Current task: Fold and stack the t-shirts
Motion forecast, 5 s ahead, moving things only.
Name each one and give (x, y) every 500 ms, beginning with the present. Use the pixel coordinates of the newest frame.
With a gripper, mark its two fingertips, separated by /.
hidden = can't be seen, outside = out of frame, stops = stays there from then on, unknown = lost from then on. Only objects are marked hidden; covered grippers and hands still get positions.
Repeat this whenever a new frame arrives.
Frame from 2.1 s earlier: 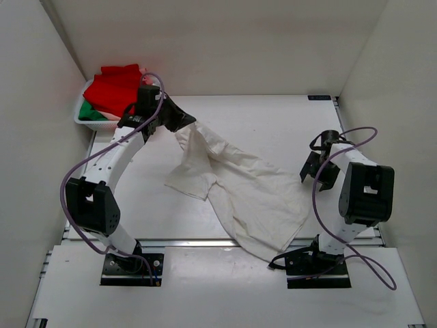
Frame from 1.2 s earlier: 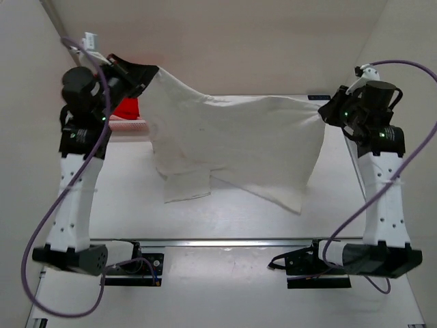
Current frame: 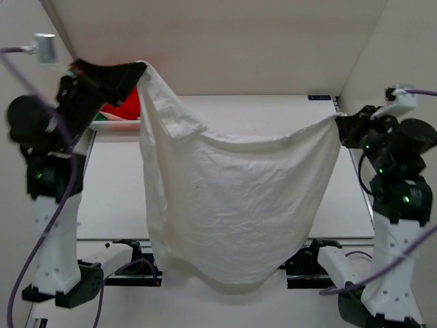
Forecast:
white t-shirt: (232, 188) (239, 119) (224, 125) (233, 168) (233, 180) (230, 170) (229, 167) (229, 167) (229, 167) (229, 166) (232, 161)
robot's left gripper: (145, 61)/(145, 61) (144, 29)/(144, 29) (124, 75)/(124, 75) (120, 54)/(120, 54) (184, 86)/(184, 86) (187, 81)/(202, 74) (163, 119)/(181, 112) (174, 210)/(191, 205) (176, 242)/(194, 237) (191, 219)/(191, 219) (163, 195)/(163, 195)
robot's right gripper: (338, 116)/(340, 116) (350, 86)/(352, 86) (353, 112)/(356, 112) (376, 106)/(379, 106) (318, 127)/(320, 128) (297, 91)/(313, 95) (311, 138)/(328, 145) (310, 185)/(322, 192) (310, 195)/(322, 202) (310, 198)/(321, 206) (305, 205)/(314, 211)

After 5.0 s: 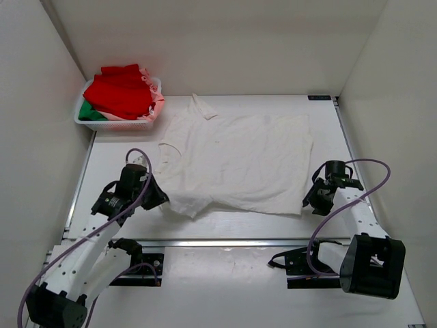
robot's left gripper: (168, 198)/(168, 198) (156, 177)/(156, 177) (157, 176)/(157, 176) (158, 178)/(158, 178) (160, 180)/(160, 180) (160, 180)/(160, 180) (160, 180)/(160, 180) (160, 180)/(160, 180) (162, 178)/(162, 178) (164, 164)/(164, 164) (167, 149)/(167, 149)
robot's right gripper: (305, 206)/(314, 211) (295, 207)/(301, 211) (273, 207)/(280, 211) (263, 205)/(270, 208) (260, 205)/(266, 207) (264, 204)/(266, 205) (260, 211)/(265, 213) (266, 216)/(268, 216) (299, 223)/(300, 223) (309, 223)/(310, 224) (308, 214)/(310, 215)

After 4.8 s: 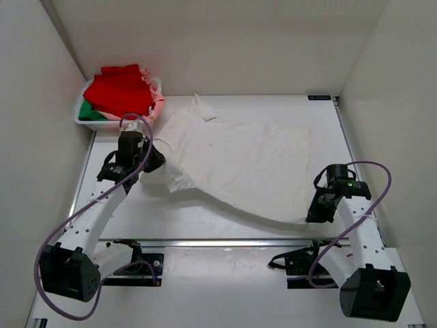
white t-shirt: (233, 163) (231, 158) (230, 158) (229, 157) (229, 157) (229, 157) (231, 160) (233, 172) stops
robot's left gripper: (165, 157)/(165, 157) (169, 141)/(169, 141) (175, 137)/(175, 137) (172, 131)/(178, 127) (165, 135)/(178, 127) (156, 171)/(170, 166) (158, 178)/(166, 176) (159, 205)/(167, 205) (162, 165)/(175, 162) (181, 125)/(191, 122) (173, 117)/(183, 113)
robot's right gripper: (307, 220)/(309, 220) (310, 204)/(312, 205) (309, 197)/(311, 197) (308, 183)/(310, 185) (304, 180)/(311, 184) (283, 186)/(289, 188) (296, 197)/(302, 200) (310, 198)/(317, 201) (316, 166)/(324, 168) (308, 136)/(316, 138) (300, 128)/(314, 132)

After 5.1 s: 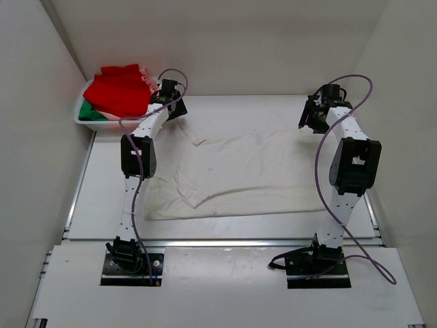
white t-shirt: (233, 174) (233, 174) (233, 173) (233, 172) (233, 175) (234, 182) (234, 185) (234, 186) (234, 187) (234, 188) (240, 183)
robot's left gripper: (174, 118)/(184, 114) (181, 120)/(181, 120) (184, 116)/(184, 116) (180, 105)/(180, 105) (176, 128)/(176, 128) (168, 150)/(168, 150) (164, 162)/(164, 162) (164, 176)/(164, 176) (163, 182)/(164, 181) (160, 172)/(170, 169) (181, 190)/(191, 187)
robot's right gripper: (300, 127)/(314, 132) (297, 126)/(312, 131) (297, 129)/(298, 130) (297, 129)/(298, 129) (300, 133)/(302, 134) (307, 151)/(309, 152) (309, 158)/(310, 159) (311, 170)/(312, 171) (313, 173)/(316, 174) (310, 162)/(319, 164) (287, 179)/(295, 181)

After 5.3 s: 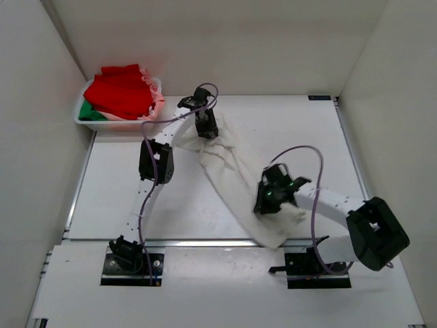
white t-shirt: (243, 180) (233, 177) (229, 175) (229, 175) (229, 175) (228, 175) (228, 175) (227, 174) (227, 152) (226, 148) (226, 146)
robot's left gripper: (209, 139)/(216, 136) (215, 121)/(220, 117) (204, 114)/(215, 109) (191, 225)/(205, 224) (208, 231)/(209, 231) (201, 229)/(205, 229) (196, 236)/(206, 235) (204, 230)/(204, 230) (204, 170)/(204, 170) (196, 151)/(202, 147) (188, 175)/(199, 168)
robot's right gripper: (255, 210)/(261, 211) (224, 211)/(230, 210) (234, 191)/(238, 190) (250, 227)/(256, 226) (257, 226)/(258, 226) (261, 230)/(266, 229) (256, 239)/(265, 238) (253, 234)/(255, 234) (256, 174)/(257, 175) (248, 142)/(252, 143) (258, 170)/(270, 173)

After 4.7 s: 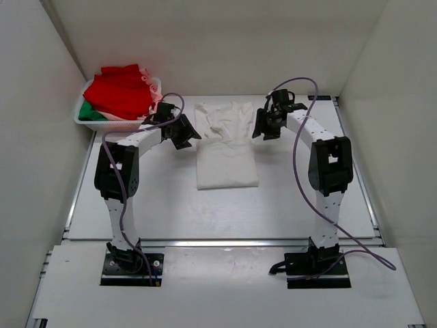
white t-shirt: (226, 146) (226, 146) (226, 146) (221, 160) (220, 176) (224, 171) (225, 161) (229, 152) (233, 151) (238, 149) (249, 144)
robot's left gripper: (192, 145)/(200, 138) (189, 196)/(200, 190) (194, 180)/(204, 173) (200, 193)/(200, 193) (190, 223)/(190, 223) (194, 172)/(194, 172) (199, 138)/(199, 138) (188, 131)/(193, 124) (204, 131)/(211, 124) (205, 149)/(212, 142) (194, 144)/(203, 136)
robot's right gripper: (253, 137)/(263, 139) (253, 184)/(265, 186) (249, 180)/(251, 181) (248, 187)/(250, 187) (246, 225)/(248, 225) (252, 172)/(254, 172) (254, 140)/(256, 140) (263, 121)/(270, 124) (256, 137)/(271, 144) (246, 151)/(248, 151) (304, 126)/(306, 127)

